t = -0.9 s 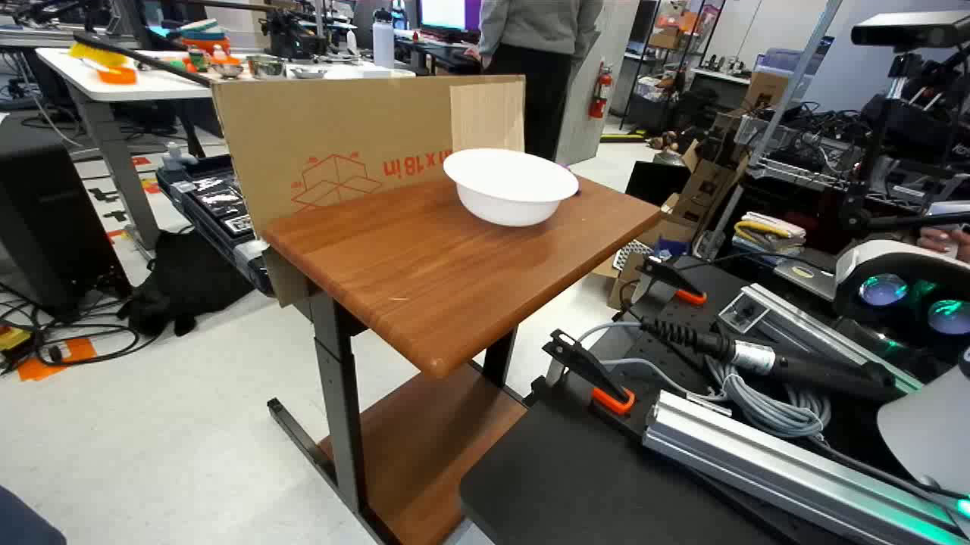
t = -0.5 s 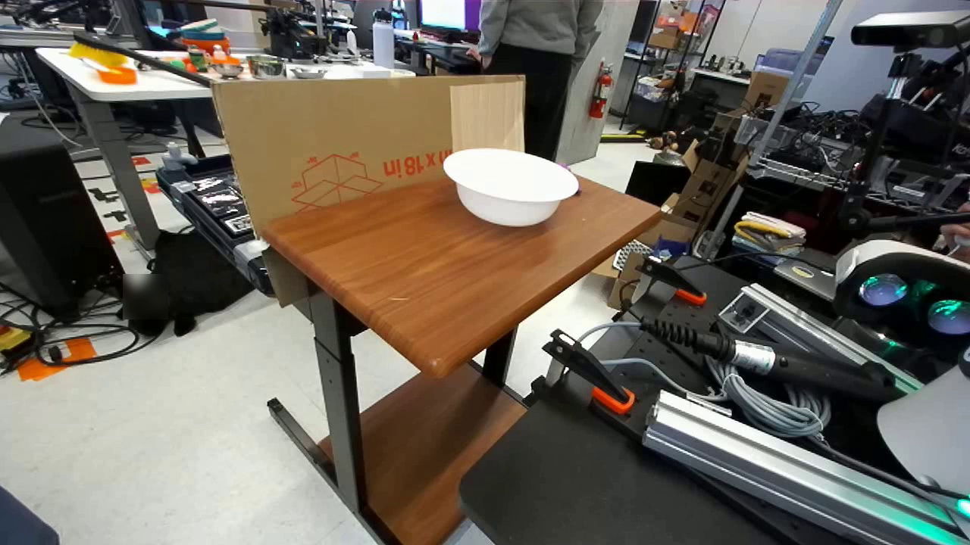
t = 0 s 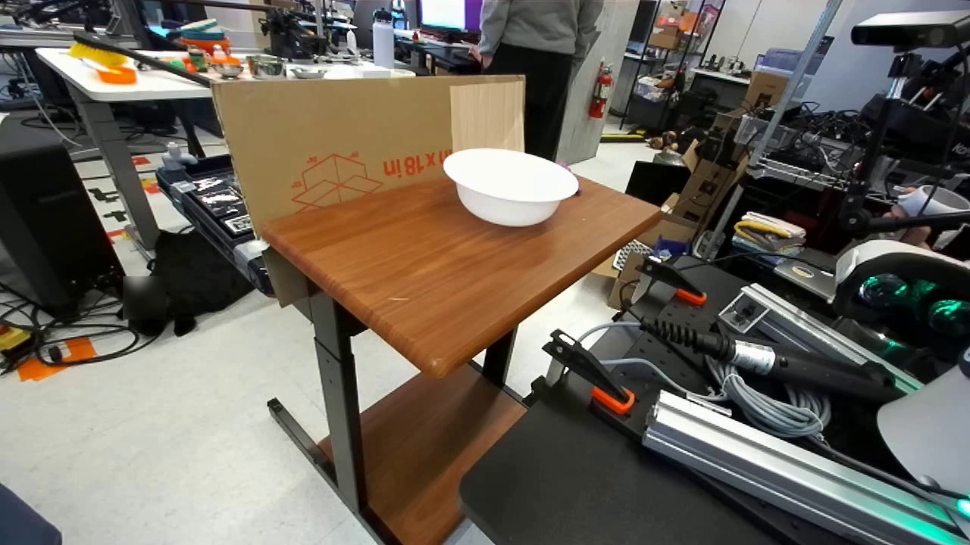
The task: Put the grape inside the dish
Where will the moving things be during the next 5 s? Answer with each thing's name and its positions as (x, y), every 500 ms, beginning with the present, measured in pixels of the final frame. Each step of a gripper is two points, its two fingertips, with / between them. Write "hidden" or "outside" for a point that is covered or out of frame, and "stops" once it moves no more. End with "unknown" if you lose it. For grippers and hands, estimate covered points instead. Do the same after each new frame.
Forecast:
gripper: outside outside (726, 0)/outside (713, 7)/outside (690, 69)/(649, 50) (640, 122)/(600, 108) (638, 129)/(599, 120) (638, 132)/(606, 134) (625, 134)/(593, 137) (608, 131)/(574, 134) (582, 159)/(547, 163)

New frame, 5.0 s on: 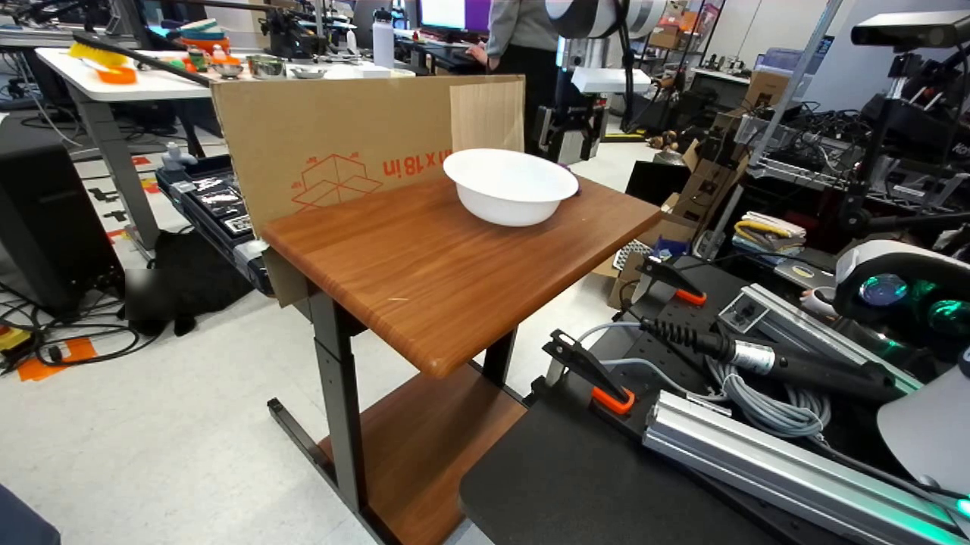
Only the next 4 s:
purple toy grape bunch: (567, 183) (567, 183) (567, 178) (565, 152) (550, 130) (527, 156) (508, 179) (513, 185) (518, 191)
gripper: (582, 159)/(547, 163) (572, 174)/(536, 177) (580, 188)/(557, 188) (565, 176)/(560, 176) (541, 150)/(541, 150) (526, 175)/(525, 175) (537, 181)/(521, 185) (575, 158)/(546, 166) (606, 143)/(580, 151)

